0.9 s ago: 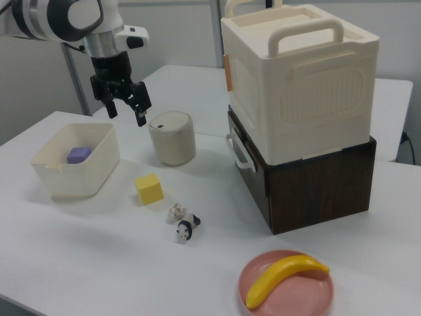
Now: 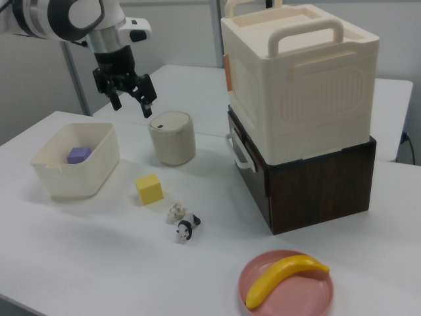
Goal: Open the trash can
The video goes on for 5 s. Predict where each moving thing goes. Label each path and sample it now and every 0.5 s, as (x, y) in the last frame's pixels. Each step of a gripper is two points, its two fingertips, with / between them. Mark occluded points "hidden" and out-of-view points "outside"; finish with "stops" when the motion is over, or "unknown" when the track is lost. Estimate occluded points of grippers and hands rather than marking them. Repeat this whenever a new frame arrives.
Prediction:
gripper: (149, 116)/(121, 110) (152, 115)/(130, 111) (155, 110)/(154, 110) (149, 102)/(149, 102) (149, 99)/(149, 99) (159, 110)/(159, 110) (163, 122)/(163, 122) (165, 126)/(164, 126) (160, 96)/(159, 96) (142, 102)/(123, 102) (138, 103)/(113, 99)

